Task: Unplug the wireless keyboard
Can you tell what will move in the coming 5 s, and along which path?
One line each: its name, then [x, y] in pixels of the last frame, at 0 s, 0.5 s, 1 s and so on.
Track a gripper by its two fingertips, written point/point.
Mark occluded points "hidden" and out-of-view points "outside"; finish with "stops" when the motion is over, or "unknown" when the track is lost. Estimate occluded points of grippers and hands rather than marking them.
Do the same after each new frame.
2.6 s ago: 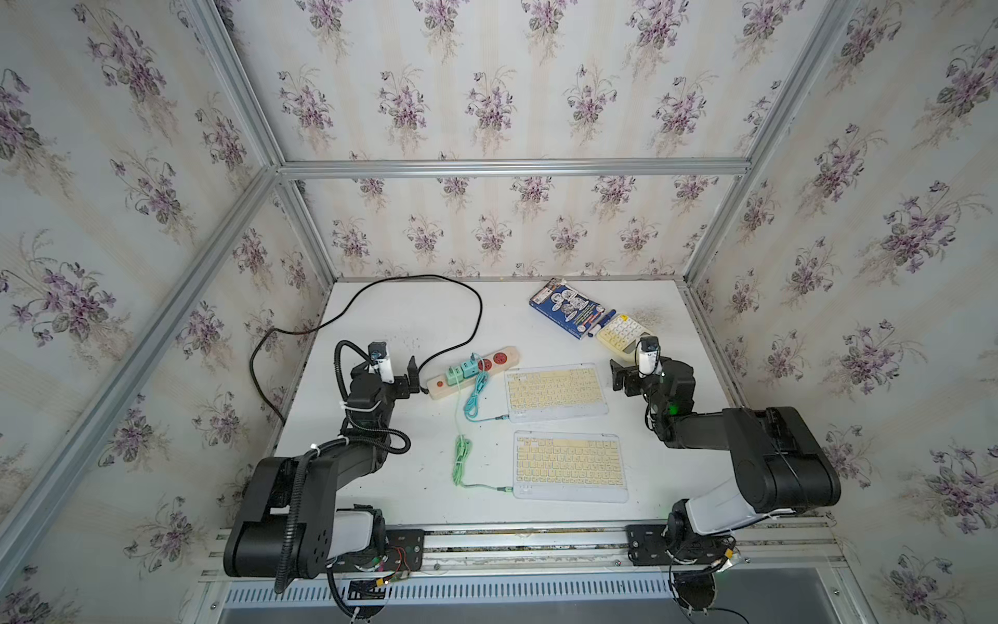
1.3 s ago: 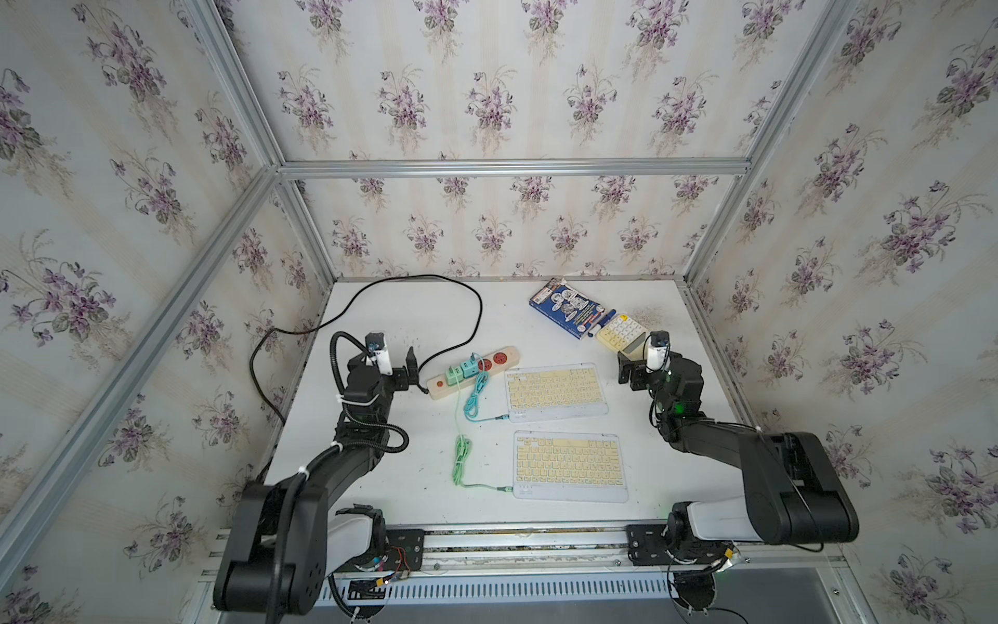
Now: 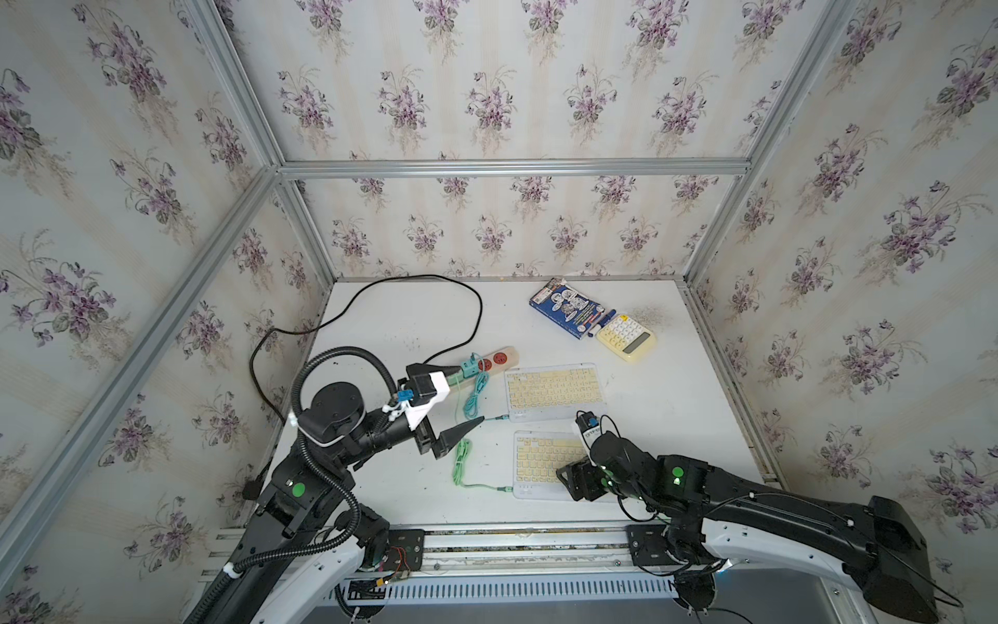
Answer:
white keyboard with yellow keys: [569, 465] [569, 465] [569, 465] [569, 465] [569, 465] [569, 460] [569, 454] [569, 448] [574, 443] [583, 440] [589, 435]
light green bundled cable: [465, 460] [465, 460] [465, 460] [465, 460] [465, 460] [470, 458] [477, 456] [483, 454] [486, 453] [492, 451] [495, 450]
robot's left gripper: [462, 370]/[483, 415] [499, 438]/[501, 478] [494, 458]/[493, 488] [487, 467]/[487, 491] [485, 479]/[484, 498] [486, 487]/[486, 488] [501, 471]/[501, 472] [504, 467]/[504, 468] stops
robot's right gripper: [557, 474]/[584, 460] [562, 478]/[588, 466] [567, 471]/[594, 461] [570, 474]/[598, 463] [569, 473]/[597, 463] [574, 464]/[603, 462] [568, 462]/[592, 477] [539, 478]/[558, 496] [549, 460]/[560, 481] [555, 454]/[558, 465] [560, 454]/[560, 457]

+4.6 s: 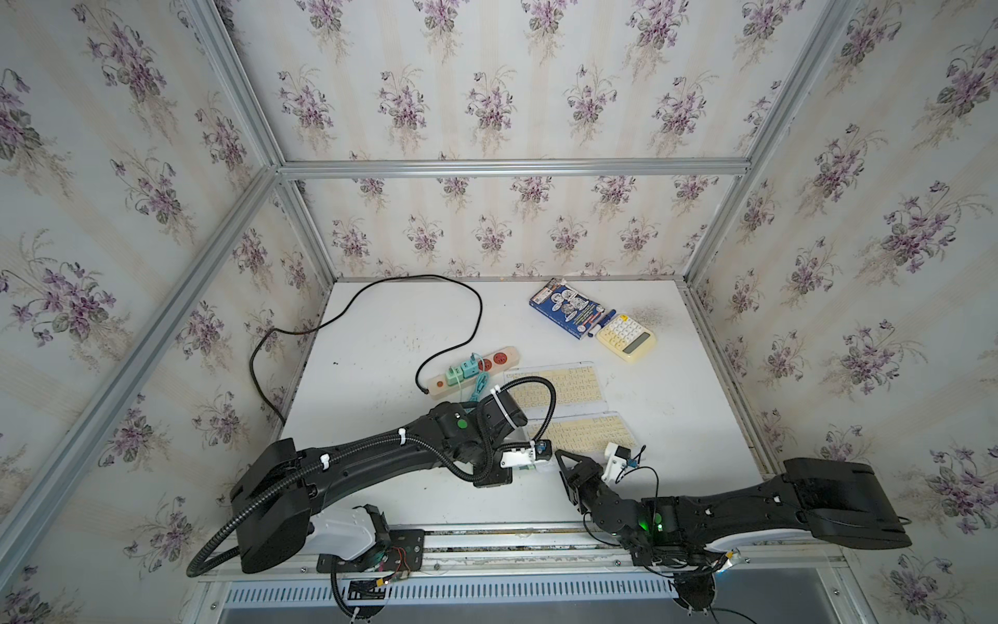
white keyboard with yellow keys: [585, 440] [591, 433] [601, 405] [601, 378] [594, 360] [594, 361] [593, 363] [588, 365] [603, 362] [612, 393] [611, 416]
light green bundled cable: [493, 451] [496, 450] [497, 439] [495, 430] [491, 427] [491, 427] [490, 427] hidden hidden hidden hidden
robot's left gripper: [508, 470]/[508, 471] [510, 468]/[510, 476] [511, 416]/[521, 450] [518, 418]/[533, 453] [523, 401]/[537, 429] [527, 408]/[535, 428] [533, 422]/[534, 424] [531, 427]/[532, 431] [522, 432]/[524, 435] [514, 435]/[515, 438] [513, 432]/[515, 436]
robot's right gripper: [557, 452]/[559, 463] [560, 455]/[561, 456] [569, 435]/[569, 437] [569, 416]/[571, 415] [559, 410]/[562, 409] [558, 410]/[560, 409] [557, 409]/[559, 408] [557, 412]/[559, 410] [567, 405]/[569, 405] [592, 409]/[594, 411] [581, 435]/[582, 439]

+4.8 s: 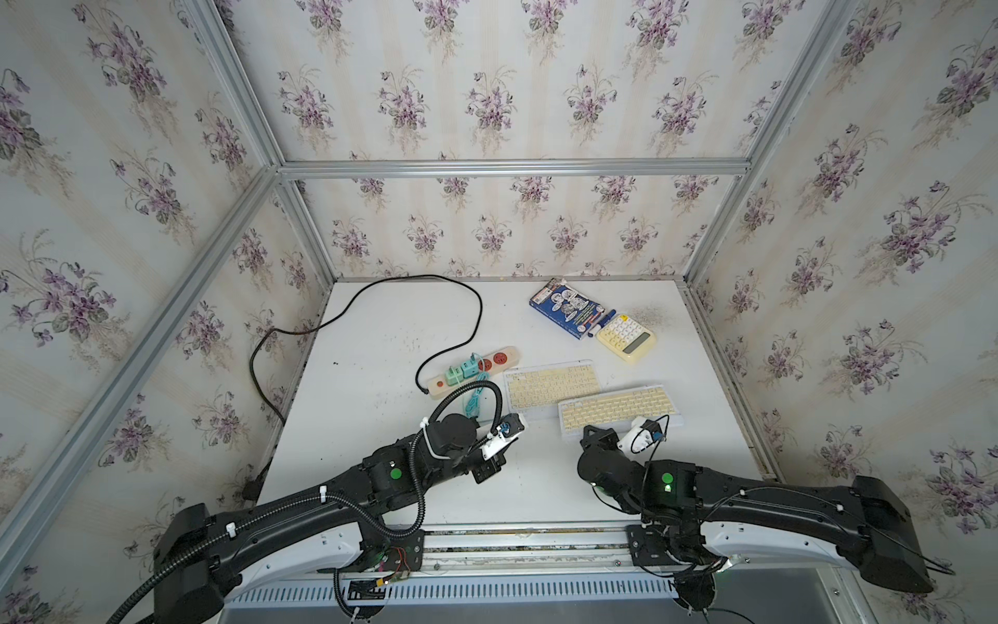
white keyboard with yellow keys: [618, 412] [601, 421] [597, 430] [584, 428] stops
teal charger with cable: [476, 395] [476, 395] [476, 395] [477, 391] [479, 390] [479, 390] [479, 390] [479, 390] [480, 389] [482, 387] [497, 385]
robot's left gripper: [514, 433]/[516, 437] [513, 430]/[515, 433] [514, 428]/[516, 431] [517, 428]/[519, 432] [517, 426]/[519, 430] [508, 407]/[524, 432] [428, 350]/[464, 350] [411, 378]/[435, 365] [424, 373]/[439, 363] [438, 391]/[449, 382] [461, 411]/[471, 405]
robot's right gripper: [586, 428]/[588, 431] [574, 441]/[576, 444] [579, 452]/[580, 456] [562, 451]/[564, 455] [559, 444]/[568, 468] [576, 425]/[588, 461] [528, 390]/[555, 400] [443, 422]/[471, 416] [439, 403]/[466, 401] [443, 397]/[468, 396] [466, 400]/[490, 399]

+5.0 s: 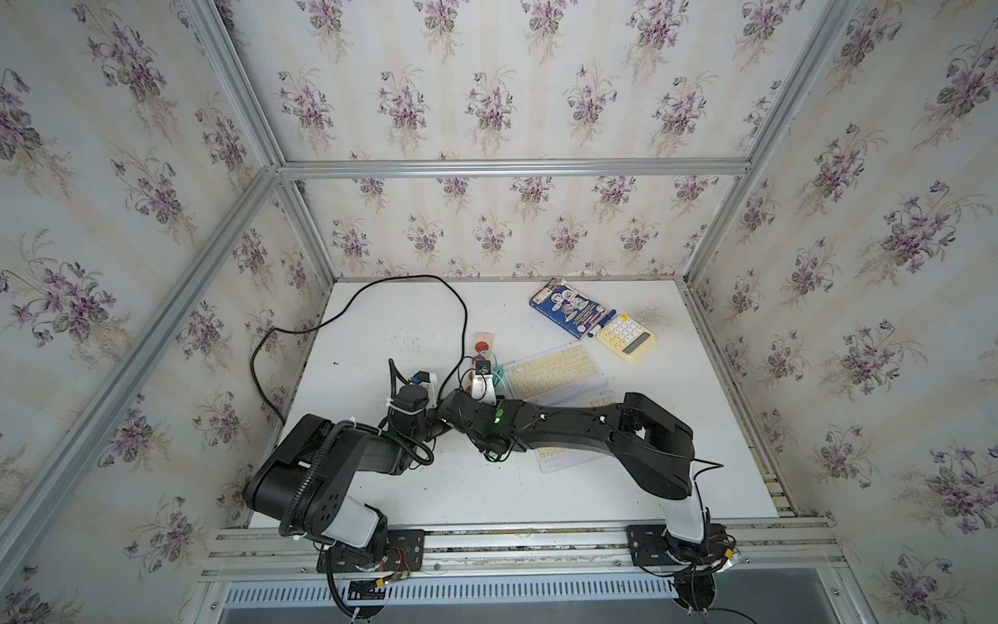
robot's left gripper: [461, 411]/[471, 405] [450, 398]/[462, 391] [436, 384]/[447, 377] [442, 380]/[451, 373] [460, 382]/[466, 379] [467, 383]/[471, 381] stops

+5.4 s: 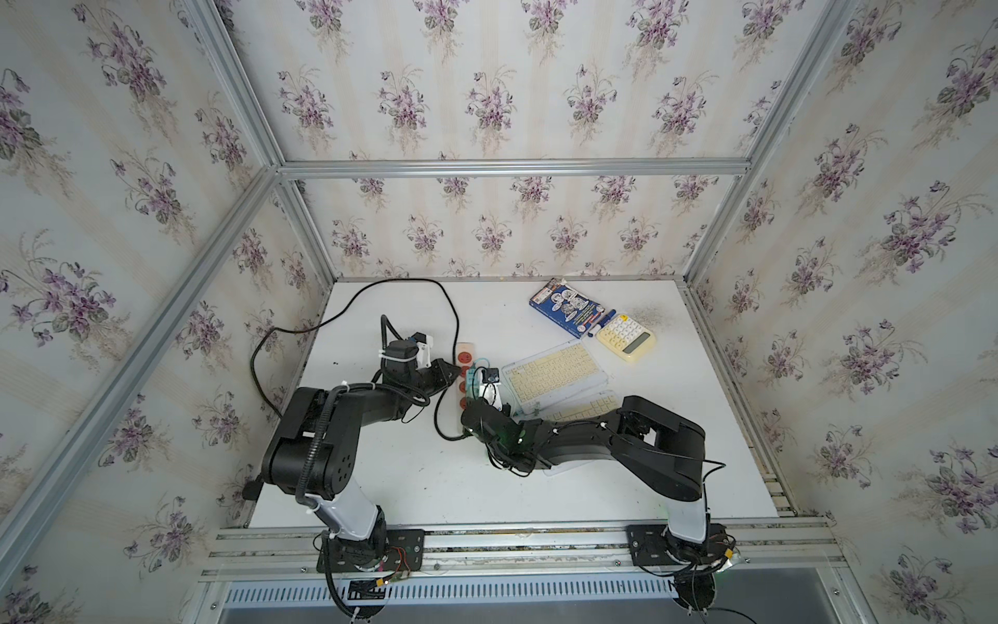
beige power strip with red sockets: [468, 385] [465, 393] [461, 401] stops
light green bundled cable: hidden hidden hidden hidden hidden [501, 443] [535, 409] [581, 449] [577, 424] stops
light green charger plug: hidden hidden hidden hidden hidden [479, 395] [527, 383] [573, 385] [548, 407] [511, 432] [492, 452]
robot's left gripper: [458, 372]/[462, 370] [451, 361]/[454, 359] [459, 378]/[461, 376] [464, 378]/[465, 378] [465, 376]/[466, 376] [463, 375]/[465, 374] [439, 373]/[446, 368] [430, 376]/[437, 372] stops
robot's right gripper: [466, 400]/[477, 399] [457, 411]/[468, 409] [456, 416]/[468, 412] [458, 418]/[469, 414] [447, 415]/[458, 409] [464, 404]/[475, 400] [517, 387]/[529, 386] [575, 380]/[588, 384] [544, 409]/[554, 414] [498, 436]/[507, 441] [485, 443]/[499, 454]

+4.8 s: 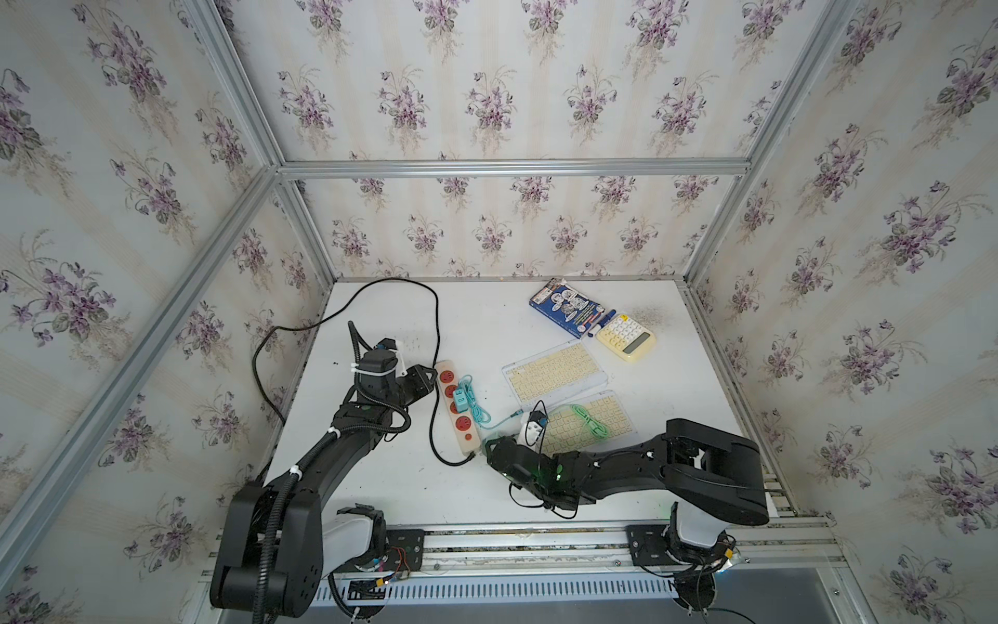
light green bundled cable: [580, 426] [580, 426] [571, 435] [573, 437] [581, 438] [599, 459] [614, 480] stops
light green charger plug: [490, 446] [496, 460] [499, 463] [499, 463] [499, 462] [508, 463] [518, 463] stops
robot's left gripper: [428, 377]/[436, 372] [422, 356]/[436, 350] [455, 347]/[475, 349] [499, 376]/[519, 387] [503, 381]/[522, 393] [501, 384]/[521, 396] [502, 389]/[523, 404] [509, 405]/[525, 418] [501, 411]/[516, 422] [498, 418]/[511, 427] [501, 415]/[507, 420]
robot's right gripper: [487, 444]/[496, 450] [479, 438]/[502, 455] [535, 382]/[564, 389] [578, 418]/[607, 417] [592, 424]/[595, 424] [622, 458]/[626, 462] [630, 474]/[637, 483] [617, 410]/[644, 446] [570, 385]/[599, 401] stops

